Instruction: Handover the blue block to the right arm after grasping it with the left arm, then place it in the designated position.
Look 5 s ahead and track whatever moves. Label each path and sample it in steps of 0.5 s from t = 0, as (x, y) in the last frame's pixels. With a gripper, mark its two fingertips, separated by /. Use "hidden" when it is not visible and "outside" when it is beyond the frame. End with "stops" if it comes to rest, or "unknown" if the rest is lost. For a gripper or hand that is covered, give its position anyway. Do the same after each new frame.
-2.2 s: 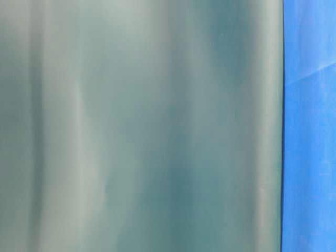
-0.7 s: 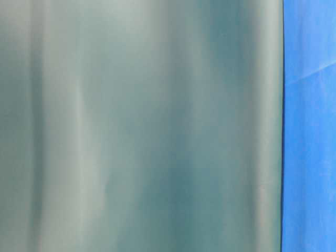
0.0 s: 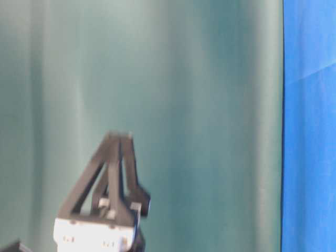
left gripper: (114, 133)/(128, 134) (114, 50)/(127, 67) (151, 40)/(158, 59) (193, 31)/(192, 51) (200, 28)/(197, 48) (198, 25)/(195, 47) (198, 25)/(195, 47) (246, 34)/(233, 52) (313, 44)/(305, 59) (335, 47)/(335, 62) (335, 48)/(335, 61)

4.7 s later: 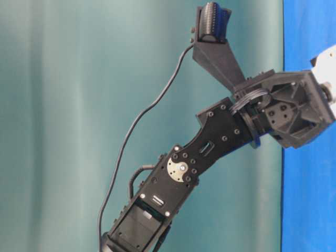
blue block: hidden hidden hidden hidden (268, 77) (198, 74) (182, 69) (173, 65) (170, 68) (154, 82) (136, 114)
left gripper: (335, 48)/(335, 63) (335, 47)/(335, 59) (335, 49)/(335, 59) (334, 61)/(327, 70) (288, 74)/(273, 81) (215, 70)/(206, 80) (199, 65)/(191, 77) (190, 60)/(182, 73) (187, 63)/(179, 76) (169, 76)/(164, 89) (146, 107)/(147, 118)

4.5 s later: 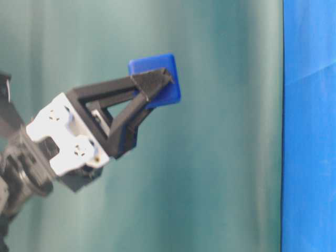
blue block: (154, 81) (136, 113) (118, 145) (107, 164) (107, 165) (107, 165) stops
left gripper: (170, 75)/(164, 88) (147, 106)/(148, 117) (124, 136)/(132, 145) (110, 155)/(122, 162) (110, 155)/(122, 163) (109, 155)/(122, 163) (109, 155)/(123, 163) stops

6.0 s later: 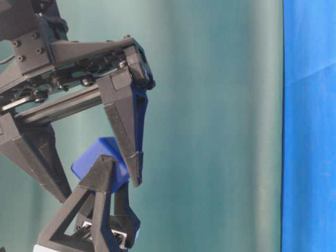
blue block: (104, 165) (105, 165) (106, 164) (108, 164) (107, 127) (106, 93) (103, 66) (100, 39) (86, 26) (93, 27) (98, 27)
left gripper: (108, 157)/(122, 164) (109, 156)/(123, 163) (111, 156)/(124, 163) (107, 161)/(127, 165) (101, 195)/(122, 187) (96, 220)/(118, 204) (93, 231)/(116, 213) (89, 241)/(113, 222) stops
right gripper: (67, 203)/(138, 185) (77, 198)/(139, 183) (82, 195)/(139, 182) (84, 193)/(141, 180) (89, 155)/(138, 139) (90, 121)/(131, 101) (88, 95)/(116, 75) (86, 71)/(101, 49) (78, 59)/(68, 42) (85, 60)/(75, 43) (91, 60)/(82, 43)

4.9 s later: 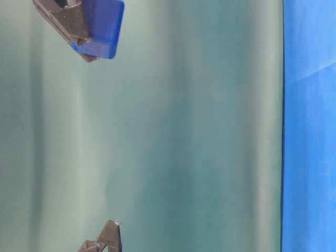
blue block: (98, 27) (103, 26) (143, 15) (197, 0) (204, 0) (204, 0) (203, 0) (236, 12) (293, 33) (327, 46) hidden
right gripper: (90, 60)/(81, 44) (96, 60)/(88, 43) (140, 43)/(138, 25) (198, 16)/(206, 1) (206, 7)/(218, 0) (206, 7)/(218, 0) (206, 8)/(217, 0) (239, 26)/(249, 16) (294, 56)/(304, 43) (330, 78)/(335, 64) (335, 92)/(335, 80)

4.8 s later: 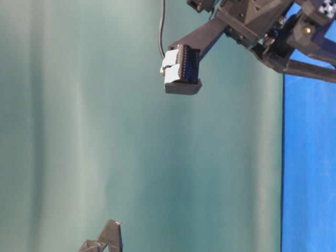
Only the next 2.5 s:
right gripper: (335, 84)/(335, 71) (335, 102)/(335, 92) (333, 102)/(335, 93) (318, 99)/(335, 88) (209, 77)/(222, 68) (150, 58)/(148, 48)

